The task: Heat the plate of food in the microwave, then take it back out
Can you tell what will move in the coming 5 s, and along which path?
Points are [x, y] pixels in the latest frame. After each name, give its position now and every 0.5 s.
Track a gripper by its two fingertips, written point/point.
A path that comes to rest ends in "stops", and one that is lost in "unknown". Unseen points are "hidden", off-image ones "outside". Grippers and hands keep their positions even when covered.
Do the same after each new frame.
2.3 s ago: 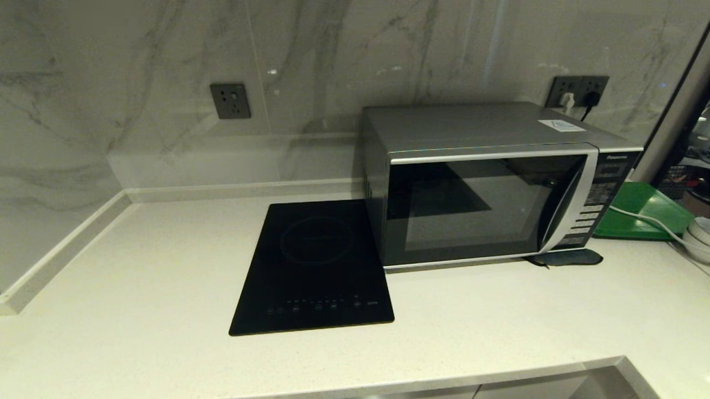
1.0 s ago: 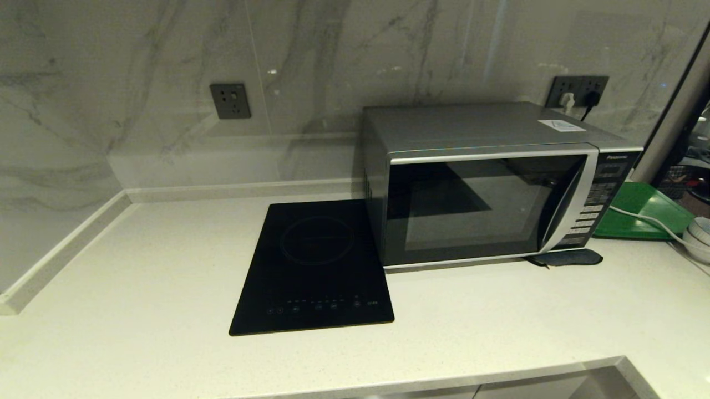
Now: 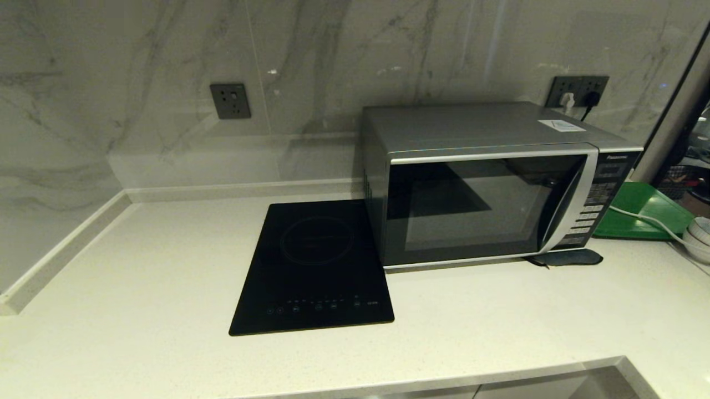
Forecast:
robot's right gripper: outside outside outside outside outside outside [696, 196]/outside [661, 208]/outside [634, 178]/outside [589, 200]/[656, 212] [573, 199]/[633, 210]

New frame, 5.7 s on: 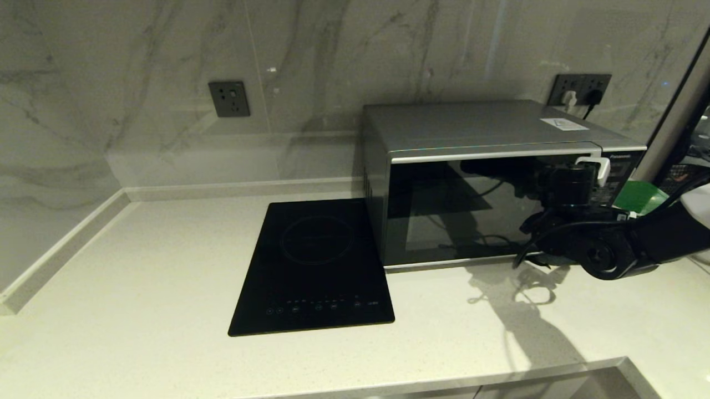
robot's right gripper: [571, 206]/[628, 216] [578, 208]/[634, 220] [590, 212]/[623, 218] [589, 213]/[617, 218] [593, 216]/[603, 218] [589, 216]/[599, 218] [584, 217]/[604, 220] [573, 202]/[620, 210] [584, 142]/[664, 142] [644, 133]/outside [637, 140]/outside

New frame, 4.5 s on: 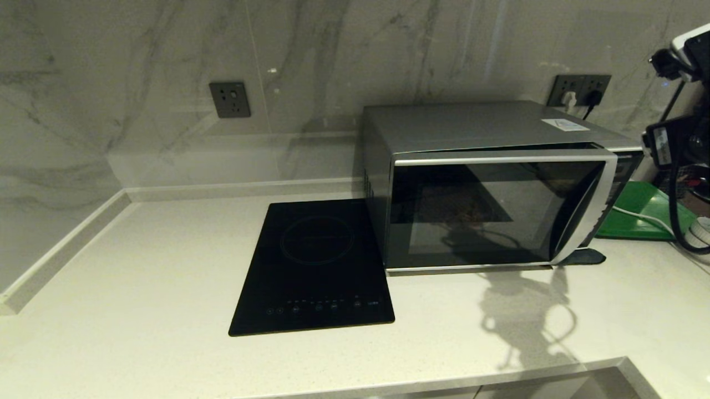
microwave door with dark glass and silver trim: [493, 213] [493, 213] [493, 213] [493, 213] [493, 213] [493, 213] [493, 213] [493, 213] [493, 213] [502, 220] [509, 225]
robot's right gripper: [644, 137]/outside [636, 138]/outside [611, 119]/[651, 122] [598, 132]/[599, 132] [591, 143]/[592, 143] [610, 151]/[611, 151] [622, 149]/[624, 149] [599, 144]/[600, 145] [593, 152]/[594, 152] [604, 163]/[605, 163] [625, 131]/[626, 132]

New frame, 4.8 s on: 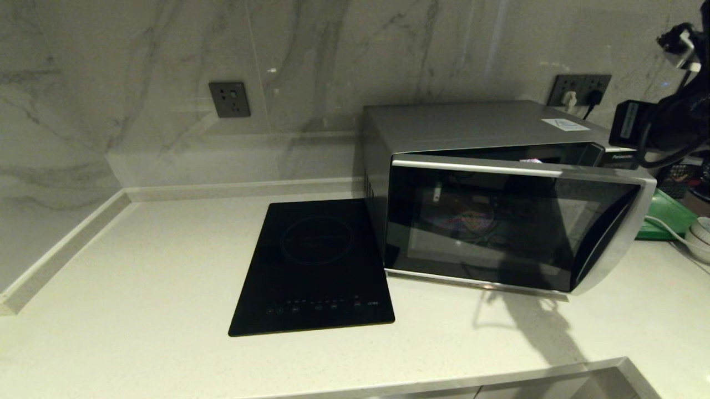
microwave door with dark glass and silver trim: [508, 224] [511, 227] [514, 231] [518, 236] [521, 241] [521, 241] [521, 241] [521, 241] [522, 242] [527, 254] [526, 275]
robot's right gripper: [612, 145]/[614, 145] [627, 146]/[629, 147] [622, 175]/[624, 175] [631, 180]/[632, 181] [644, 180]/[646, 180] [658, 164]/[660, 164] [644, 175]/[646, 175] [648, 187]/[649, 187] [645, 197]/[647, 197] [637, 214]/[639, 214] [634, 237]/[636, 237]

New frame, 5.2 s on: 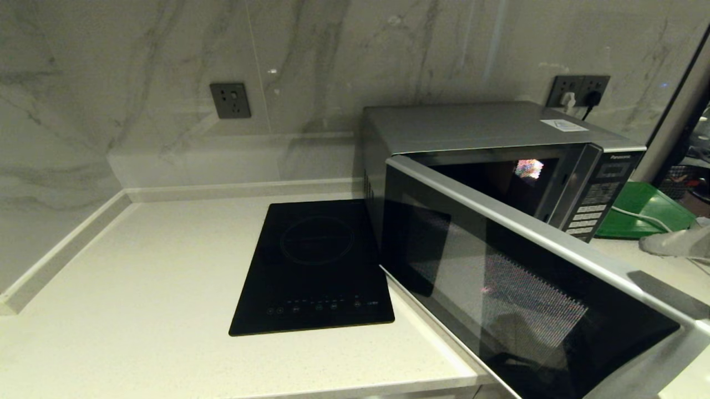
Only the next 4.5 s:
microwave door with dark glass and silver trim: [524, 283] [502, 294] [483, 300] [471, 302] stops
robot's right gripper: [639, 245]/[641, 245] [630, 271]/[632, 271] [630, 267]/[631, 267] [616, 251]/[618, 251] [541, 226]/[564, 235] [506, 215]/[540, 240] [504, 224]/[542, 252] [487, 224]/[522, 252] [477, 226]/[510, 254] [476, 231]/[509, 258]

